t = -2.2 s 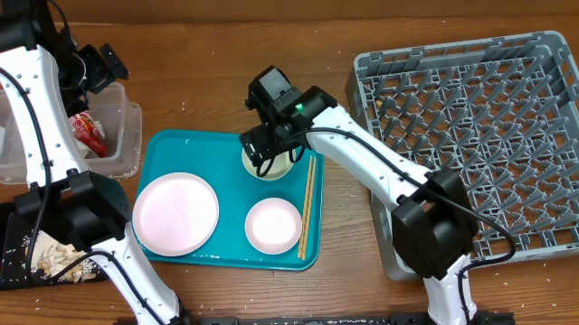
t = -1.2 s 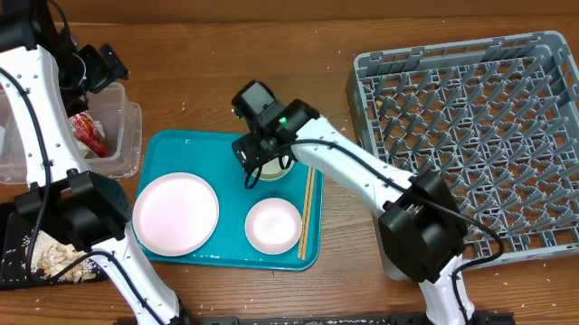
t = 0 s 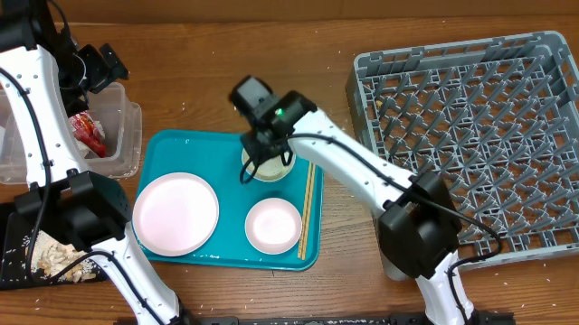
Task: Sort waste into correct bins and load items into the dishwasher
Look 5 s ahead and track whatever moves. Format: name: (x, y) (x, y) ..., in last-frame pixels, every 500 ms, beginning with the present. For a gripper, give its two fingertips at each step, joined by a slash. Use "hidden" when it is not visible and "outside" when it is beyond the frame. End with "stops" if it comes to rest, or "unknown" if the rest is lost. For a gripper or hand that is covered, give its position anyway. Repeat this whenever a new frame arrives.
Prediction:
white cup: hidden (380, 69) (436, 81) (429, 93) stops
white bowl: (269, 156) (269, 156) (269, 156) (269, 156) (269, 156) (269, 156) (269, 156) (310, 141) (414, 102) (479, 90) (479, 109)
robot's right gripper: (256, 152)/(279, 141) (383, 46)/(411, 49) (438, 61)/(474, 72) (363, 64)/(400, 78) (222, 153)/(253, 138) (224, 180)/(253, 164) (233, 177)/(257, 164) (242, 161)/(242, 161) (370, 57)/(370, 57) (477, 77)/(477, 77) (506, 98)/(504, 104)

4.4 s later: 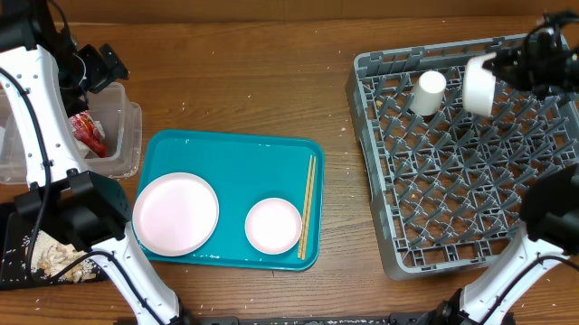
white bowl: (479, 85) (479, 104) (479, 123) (477, 123) (477, 123) (477, 123) (477, 115) (474, 115) (470, 118) (475, 132) hidden
robot's right gripper: (482, 66)/(482, 66) (494, 93)/(493, 94) (510, 101)/(509, 108) (435, 87)/(464, 95) (449, 104)/(462, 108) (447, 105)/(461, 109) (455, 107)/(455, 107) (455, 92)/(455, 92) (478, 99)/(478, 99) (542, 93)/(548, 108) (399, 63)/(438, 83)

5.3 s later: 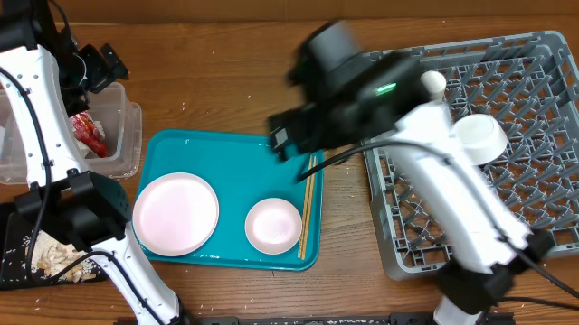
small pink bowl: (273, 226) (273, 226) (281, 227) (324, 170) (383, 123) (509, 112) (532, 111) (533, 126) (535, 148) (536, 162) (536, 162)
robot's right gripper: (266, 153)/(314, 140) (247, 220)/(275, 210) (253, 231)/(267, 227) (255, 219)/(255, 219) (379, 96)/(379, 96) (537, 95)/(537, 95) (545, 102)/(545, 102) (543, 117)/(543, 118) outside (366, 108)/(404, 116) (274, 162)/(303, 162)

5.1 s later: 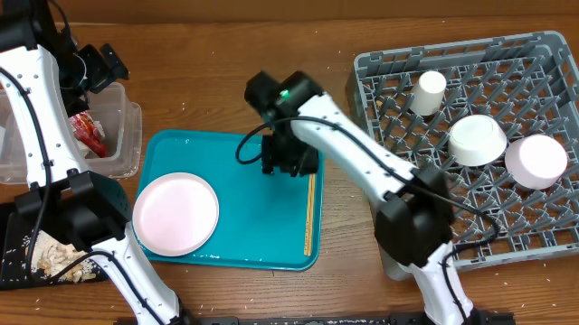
wooden chopstick: (312, 204) (311, 204) (307, 204) (306, 204) (307, 194) (309, 181) (311, 168) (350, 141) (374, 125) hidden hidden
robot's right gripper: (275, 174)/(301, 174) (289, 195)/(315, 196) (294, 197)/(316, 197) (274, 197)/(301, 193) (278, 195)/(304, 191) (285, 197)/(297, 195) (313, 153)/(313, 153) (393, 99)/(395, 99) (366, 119)/(383, 120) (283, 170)/(315, 168) (293, 198)/(318, 196)

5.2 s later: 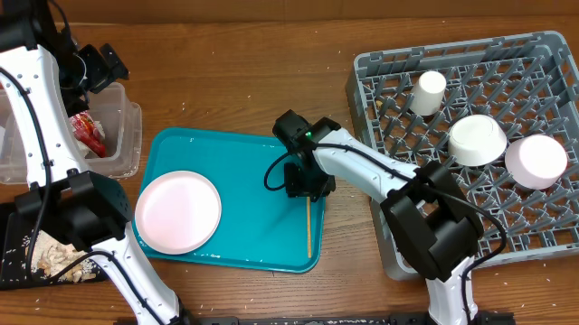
wooden chopstick: (308, 206) (326, 186) (361, 136) (377, 115) (380, 118) stops
pink plate: (178, 212) (178, 212) (178, 212) (178, 212) (187, 210) (208, 205) (229, 200) (267, 166) (317, 113) (410, 60) (423, 51)
robot's right gripper: (298, 194)/(312, 193) (312, 189)/(312, 189) (392, 111)/(395, 111) (371, 114)/(393, 113) (230, 162)/(270, 149) (221, 201)/(248, 191) (257, 193)/(277, 189) (290, 181)/(298, 180) (338, 126)/(338, 126) (457, 65)/(458, 65) (470, 56)/(470, 56)

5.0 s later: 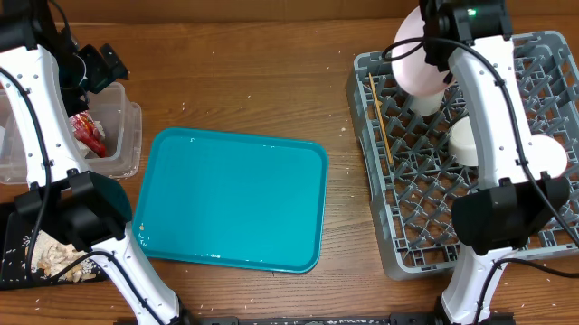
pink plate: (423, 51) (419, 83) (416, 85) stops
robot's left gripper: (90, 106)/(127, 78) (90, 106)/(127, 78) (90, 106)/(127, 78) (90, 106)/(127, 78) (90, 106)/(127, 78) (90, 106)/(127, 78) (90, 106)/(127, 78) (90, 106)/(127, 78) (90, 106)/(127, 78) (90, 106)/(127, 78) (106, 100)/(147, 78)
robot's right gripper: (470, 56)/(470, 56) (460, 77)/(461, 77) (396, 85)/(454, 94) (402, 109)/(459, 117) (421, 127)/(483, 126) (433, 141)/(487, 138) (419, 176)/(468, 162) (436, 172)/(484, 171) (425, 179)/(469, 181) stops

